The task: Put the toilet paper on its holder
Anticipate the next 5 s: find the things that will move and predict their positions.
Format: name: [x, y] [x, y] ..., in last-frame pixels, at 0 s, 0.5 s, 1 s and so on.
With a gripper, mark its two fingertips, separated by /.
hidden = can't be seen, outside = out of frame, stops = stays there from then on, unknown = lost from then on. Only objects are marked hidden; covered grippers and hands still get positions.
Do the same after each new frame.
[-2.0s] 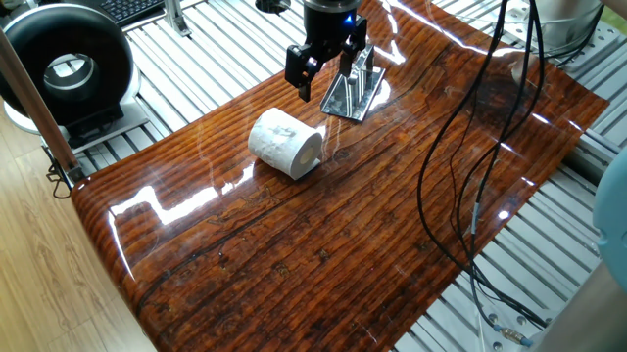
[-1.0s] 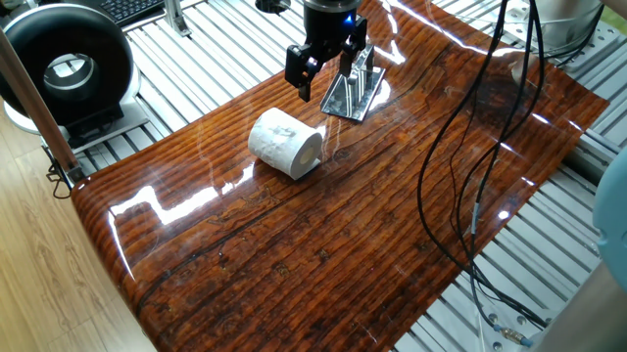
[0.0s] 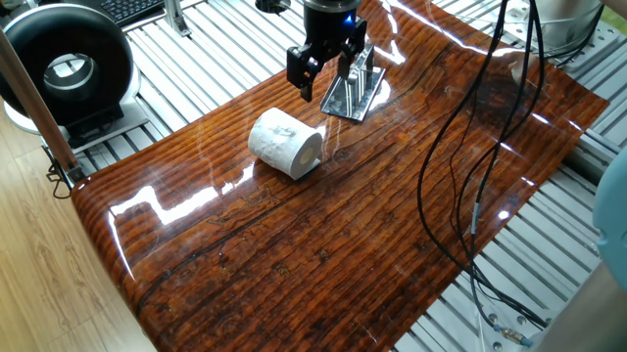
gripper: [324, 94]/[324, 94] [322, 99]/[323, 99] [321, 100]/[321, 100] [314, 102]/[317, 101] [300, 107]/[319, 101] [298, 111]/[323, 99] [297, 112]/[325, 95] [297, 112]/[325, 92] [297, 111]/[325, 90] [294, 116]/[324, 94] [288, 119]/[317, 97]

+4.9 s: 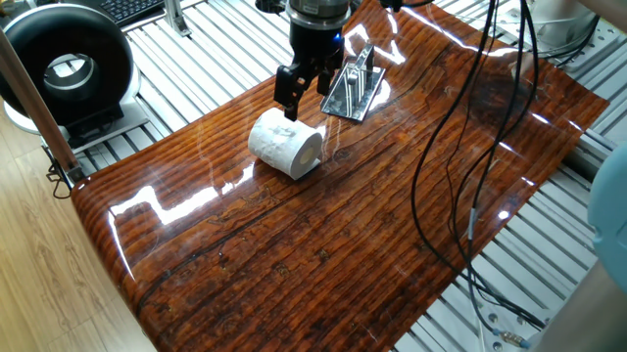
gripper: [291, 118]/[320, 96] [288, 119]/[316, 98] [290, 119]/[317, 97] [292, 119]/[319, 97] [297, 119]/[322, 97] [299, 122]/[323, 101] [304, 125]/[328, 103] [300, 123]/[325, 103] [295, 118]/[322, 98] [291, 114]/[323, 92] [285, 118]/[316, 96]

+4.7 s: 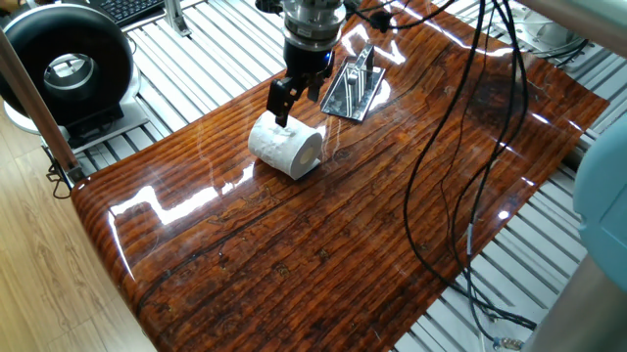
gripper: [280, 126]/[309, 103] [276, 132]/[303, 109] [271, 135]/[298, 111] [268, 137]/[292, 113] [266, 139]/[289, 114] [271, 134]/[294, 109] [275, 134]/[300, 110] [272, 135]/[300, 113] [271, 138]/[299, 117] [270, 140]/[298, 119] [274, 139]/[294, 122]

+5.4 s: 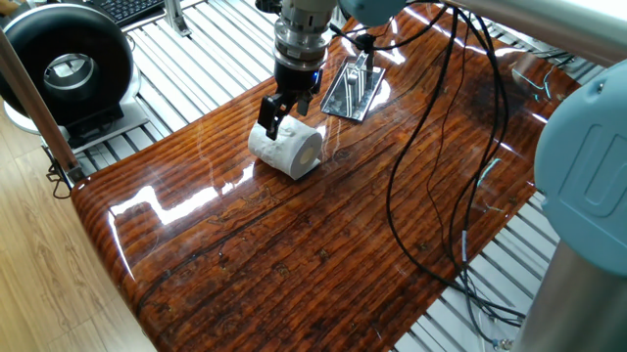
white toilet paper roll: [285, 144] [286, 145] [286, 145] [291, 140] [291, 140] [291, 140] [322, 116] [332, 114] stops
gripper: [270, 140]/[298, 119] [274, 139]/[294, 122] [282, 133]/[293, 124] [290, 125]/[291, 124] [293, 118]/[293, 118] [299, 103]/[299, 103] [307, 92]/[307, 92] [314, 87]/[314, 86] [329, 89]/[330, 88] [335, 96]/[335, 95] [331, 98]/[332, 98]

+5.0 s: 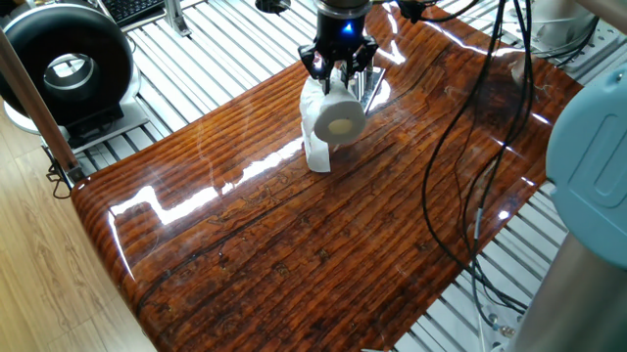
white toilet paper roll: [332, 111] [332, 111] [331, 111] [327, 108] [318, 106] [317, 106] [312, 110] [312, 110] [301, 119] stops
gripper: [334, 92]/[334, 92] [330, 90]/[330, 90] [324, 88]/[325, 88] [320, 87]/[321, 87] [317, 88]/[317, 88] [314, 92]/[315, 92] [299, 97]/[300, 97] [294, 100]/[294, 99] [300, 102]/[300, 102] [304, 102]/[304, 102] [306, 100]/[306, 100]

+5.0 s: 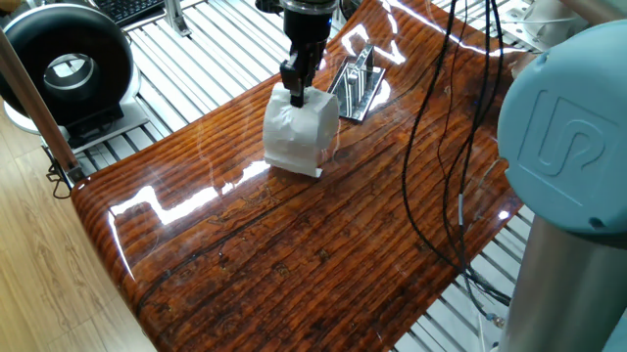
white toilet paper roll: [301, 119] [309, 115] [309, 114] [307, 112] [307, 111] [307, 111] [309, 111] [309, 111] [309, 111] [320, 114] [320, 114]
gripper: [306, 101]/[306, 101] [306, 100]/[306, 99] [304, 98]/[304, 98] [303, 95]/[303, 94] [301, 92]/[301, 92] [299, 92]/[299, 92] [303, 94]/[303, 94] [306, 96]/[306, 95] [313, 97]/[313, 96] [318, 92]/[318, 92] [317, 90]/[317, 90]

